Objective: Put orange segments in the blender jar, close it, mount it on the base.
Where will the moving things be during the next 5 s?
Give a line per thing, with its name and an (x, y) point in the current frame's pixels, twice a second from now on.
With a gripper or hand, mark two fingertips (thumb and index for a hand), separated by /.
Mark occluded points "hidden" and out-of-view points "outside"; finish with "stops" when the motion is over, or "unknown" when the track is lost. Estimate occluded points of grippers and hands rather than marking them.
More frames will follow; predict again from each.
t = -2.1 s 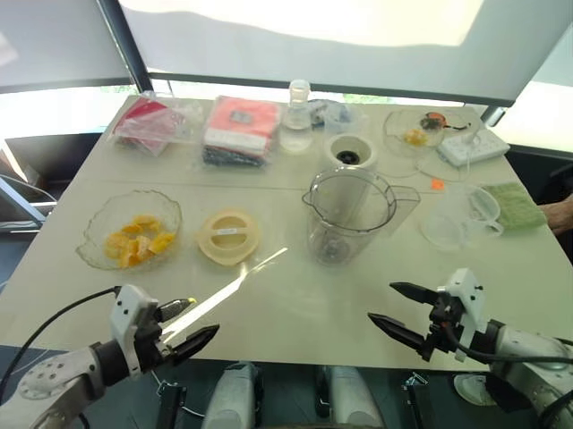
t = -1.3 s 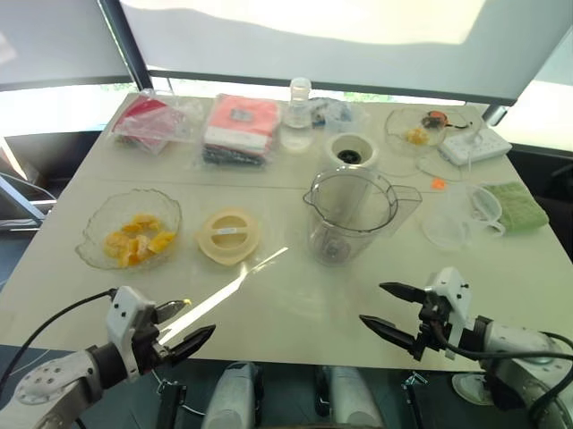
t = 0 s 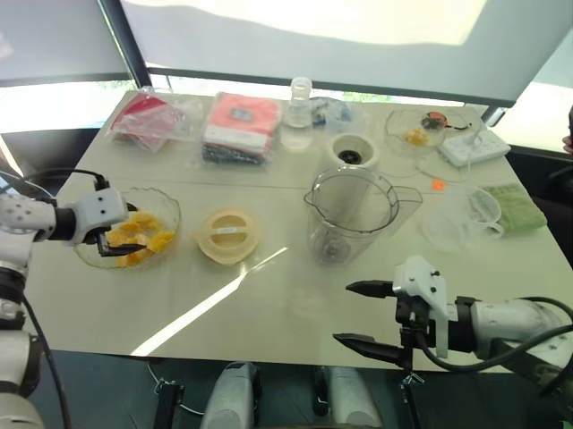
peeled orange segment: (161, 242) (161, 242) (164, 235) (158, 223) (151, 209) (148, 196) (154, 179) (160, 162) (261, 154) (335, 176) (337, 215)
dark smartphone: (571, 123) (542, 135) (540, 161) (538, 164) (540, 168) stops
left gripper: (138, 209)/(147, 247) (146, 227)/(152, 253) (155, 234)/(158, 242) (145, 216)/(148, 224) (133, 194)/(137, 203) (127, 176)/(132, 185) (133, 157)/(137, 167) (138, 138)/(142, 149) (251, 123)/(251, 134) (339, 144)/(336, 156) (360, 149)/(354, 169)
right gripper: (346, 288)/(332, 335) (346, 284)/(329, 328) (344, 281)/(325, 324) (343, 279)/(325, 322) (344, 278)/(326, 319) (345, 279)/(327, 319) (349, 281)/(331, 320) (353, 283)/(335, 321) (409, 256)/(378, 281) (451, 236)/(410, 254) (458, 232)/(414, 246)
hand on the left: (565, 139)/(565, 148) (548, 136)/(536, 152) (543, 158)/(535, 173) (543, 159)/(536, 174) (545, 163)/(536, 179) (546, 165)/(535, 181) stops
hand on the right: outside outside (552, 183)/(546, 192) (539, 174)/(531, 179) (538, 185)/(529, 190) (546, 208)/(538, 214) (555, 212)/(548, 221) (563, 217)/(558, 228) stops

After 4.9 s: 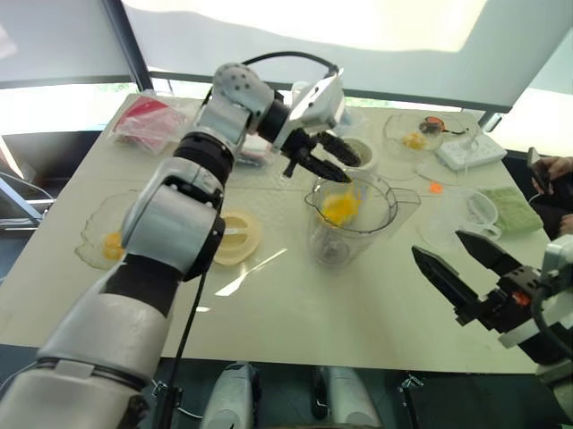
peeled orange segment: (340, 206) (325, 249) (325, 249) (325, 249) (325, 249) (320, 248) stops
clear plastic measuring cup: (459, 218) (459, 218) (459, 218) (459, 218) (459, 218) (450, 214) (448, 210) (454, 193) (442, 122) (394, 138) (385, 141)
dark smartphone: (540, 170) (537, 168) (535, 169) (537, 168) (534, 166) (525, 163) (527, 163) (530, 163) hidden hidden hidden
left gripper: (360, 164)/(351, 181) (362, 85)/(365, 117) (290, 155)/(300, 177) (267, 206)/(276, 231) (254, 206)/(263, 232) (249, 207)/(259, 232) (238, 207)/(248, 232) (240, 202)/(249, 229) (253, 187)/(260, 215) (257, 190)/(264, 218) (259, 191)/(266, 218)
right gripper: (456, 231)/(412, 247) (468, 234)/(423, 246) (557, 252)/(500, 255) (525, 246)/(475, 249) (514, 234)/(474, 237) (499, 226)/(469, 228) (484, 216)/(472, 218) (490, 189)/(482, 193) (492, 96)/(485, 105) (433, 92)/(425, 102) (420, 89)/(415, 101)
hand on the left: (544, 164)/(535, 183) (541, 162)/(533, 182) (540, 164)/(532, 182) (542, 162)/(533, 182) (539, 160)/(530, 181) (528, 156)/(522, 172) (530, 156)/(524, 174) (533, 156)/(526, 175) outside outside outside
hand on the right: (566, 217)/(560, 226) (563, 215)/(558, 225) (566, 215)/(561, 225) (569, 216)/(565, 227) outside (524, 167)/(518, 188) (531, 185)/(518, 189) (540, 198)/(523, 194) outside outside outside

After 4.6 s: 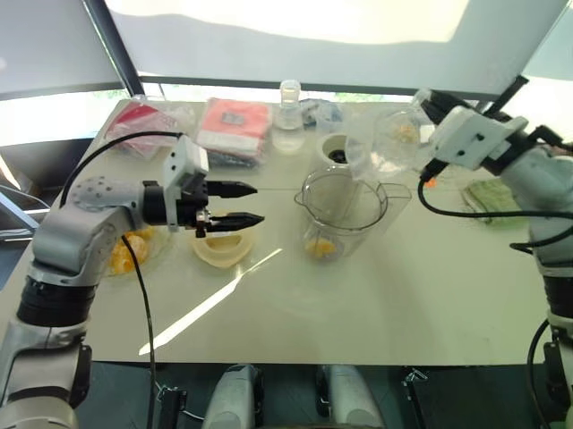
clear plastic measuring cup: (389, 140) (384, 141) (380, 142) (387, 141) (433, 175) (479, 210) (495, 223) (486, 221) (477, 220) (481, 222) (485, 226)
left gripper: (258, 190)/(265, 218) (259, 191)/(266, 218) (260, 191)/(268, 219) (261, 190)/(268, 219) (260, 187)/(269, 213) (259, 184)/(271, 208) (257, 185)/(269, 207) (253, 186)/(266, 207) (250, 188)/(263, 207) (240, 199)/(249, 219) (229, 213)/(231, 233)
right gripper: (427, 91)/(420, 103) (418, 89)/(414, 101) (410, 87)/(408, 98) (426, 89)/(420, 102) (466, 152)/(459, 160) (507, 214)/(498, 219) (523, 241)/(510, 243) (524, 246)/(501, 243) (525, 250)/(492, 244) (523, 263)/(482, 262) (513, 284)/(466, 294)
hand on the left: outside outside outside outside outside (530, 154)/(526, 173) (530, 154)/(526, 173) (531, 153)/(526, 173) (532, 153)/(526, 173) (537, 156)/(531, 177) (541, 160)/(535, 180)
hand on the right: outside outside outside outside outside (540, 198)/(537, 217) (540, 198)/(537, 217) (539, 198)/(537, 217) (539, 198)/(537, 217) (543, 202)/(542, 221) (547, 206)/(546, 225)

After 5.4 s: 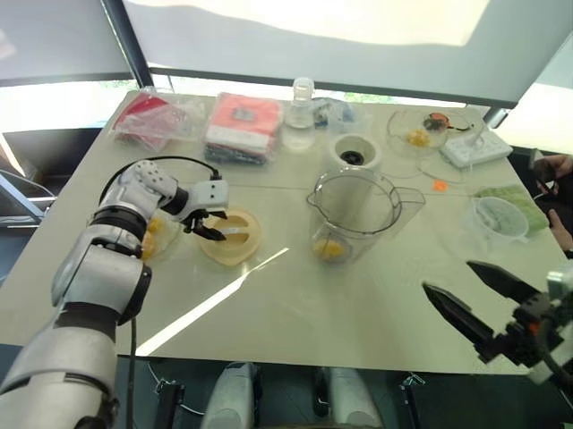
peeled orange segment: (328, 249) (328, 249) (328, 249) (328, 249) (328, 249) (328, 249) (328, 249) (328, 249) (328, 249) (336, 252) (343, 254)
clear plastic measuring cup: (490, 229) (490, 229) (490, 229) (490, 229) (490, 229) (490, 229) (490, 229) (490, 229) (490, 229) (498, 235) (504, 239)
cream blender lid: (229, 237) (229, 237) (229, 237) (266, 160) (365, 130) (364, 192) (358, 204) (356, 206) (356, 206) (364, 203) (370, 206)
clear blender jar: (353, 215) (353, 215) (353, 215) (353, 215) (353, 215) (353, 215) (353, 215) (353, 218) (354, 219) (360, 220) (367, 224)
dark smartphone: (543, 171) (543, 173) (536, 173) (540, 173) (539, 173) (540, 172) (542, 173) (542, 173) (543, 174) (549, 180) (554, 186)
left gripper: (227, 218)/(226, 239) (238, 225)/(236, 247) (240, 228)/(240, 236) (276, 146)/(277, 160) (379, 109)/(377, 132) (378, 181)/(374, 196) (372, 194)/(368, 209) (370, 195)/(366, 211) (369, 197)/(365, 213) (376, 191)/(375, 206) (381, 193)/(383, 207)
right gripper: (466, 262)/(423, 283) (441, 248)/(398, 267) (438, 243)/(394, 263) (442, 239)/(399, 255) (429, 229)/(389, 241) (429, 228)/(387, 237) (427, 231)/(385, 238) (417, 219)/(380, 234) (406, 214)/(395, 221) (413, 216)/(403, 222) (419, 218)/(410, 224)
hand on the left: (546, 163)/(539, 183) (546, 164)/(539, 185) (540, 165)/(534, 186) (542, 165)/(536, 186) (542, 164)/(536, 185) (543, 164)/(537, 185) (545, 165)/(539, 187) (545, 165)/(539, 187) (547, 166)/(541, 188) (552, 173)/(548, 194) (558, 179)/(554, 200)
hand on the right: (551, 210)/(551, 229) (551, 212)/(551, 230) (546, 213)/(545, 231) (548, 213)/(548, 231) (547, 211)/(547, 230) (549, 210)/(549, 229) (551, 212)/(551, 231) (551, 212)/(551, 231) (553, 213)/(552, 231) (561, 220)/(561, 238) (567, 227)/(567, 244)

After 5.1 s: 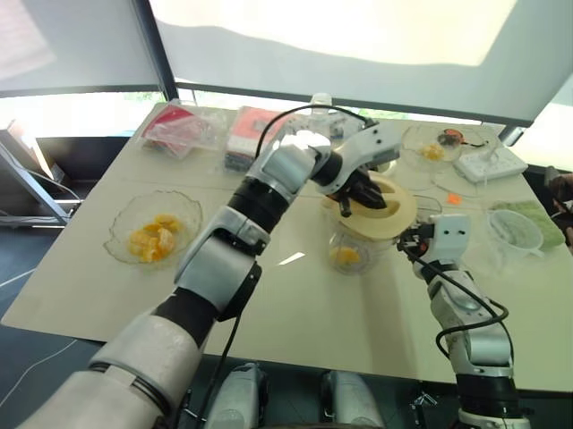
peeled orange segment: (345, 255) (345, 255) (345, 255) (363, 228) (388, 153) (375, 117) (357, 137) (347, 149) stops
clear plastic measuring cup: (505, 240) (505, 240) (504, 238) (497, 230) (492, 227) (492, 227) (492, 227) (490, 227) (487, 227) stops
cream blender lid: (372, 206) (370, 206) (369, 201) (405, 164) (459, 61) (439, 13) (399, 39) (379, 59) (377, 62) (377, 65) (378, 67)
clear blender jar: (369, 224) (369, 224) (369, 220) (396, 191) (431, 110) (412, 70) (384, 95) (370, 110) (368, 112) stops
dark smartphone: (555, 187) (554, 186) (556, 180) (553, 173) hidden hidden hidden hidden hidden hidden hidden
left gripper: (382, 194)/(385, 207) (381, 189)/(385, 210) (370, 147)/(380, 178) (315, 111)/(333, 142) (259, 182)/(276, 210) (249, 184)/(271, 209) (245, 187)/(267, 210) (243, 187)/(266, 210) (245, 185)/(268, 208) stops
right gripper: (420, 219)/(411, 224) (419, 219)/(410, 224) (421, 215)/(411, 220) (451, 193)/(440, 198) (488, 118)/(477, 124) (468, 68)/(458, 73) (438, 85)/(428, 91) (422, 98)/(412, 104) (419, 101)/(409, 106) (418, 104)/(408, 110) (417, 106)/(407, 112)
hand on the left: (559, 181)/(555, 201) (557, 180)/(553, 200) (559, 175)/(555, 194) (557, 167)/(551, 188) outside outside outside outside outside outside outside
hand on the right: (569, 229)/(569, 245) (566, 226)/(567, 244) (569, 222)/(569, 240) (565, 215)/(565, 234) outside outside (562, 208)/(561, 226) (559, 205)/(559, 223) outside outside (568, 235)/(566, 246)

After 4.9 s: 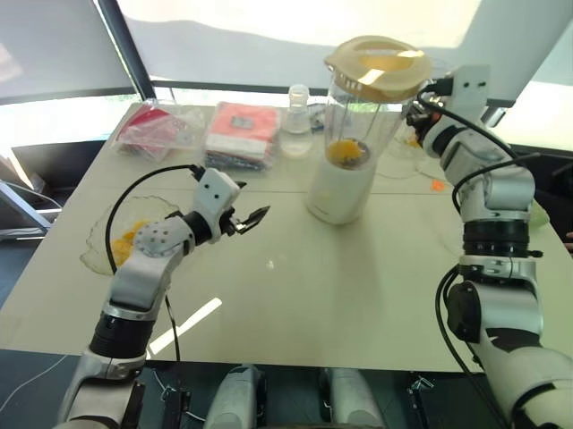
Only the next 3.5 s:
cream blender lid: (378, 67) (378, 67) (376, 66) (376, 67) (384, 55) (384, 58) stops
right gripper: (417, 106)/(407, 112) (416, 106)/(406, 112) (415, 105)/(405, 111) (425, 109)/(401, 119) (424, 150)/(383, 161) (428, 145)/(387, 154) (440, 141)/(402, 150) (451, 132)/(413, 141)

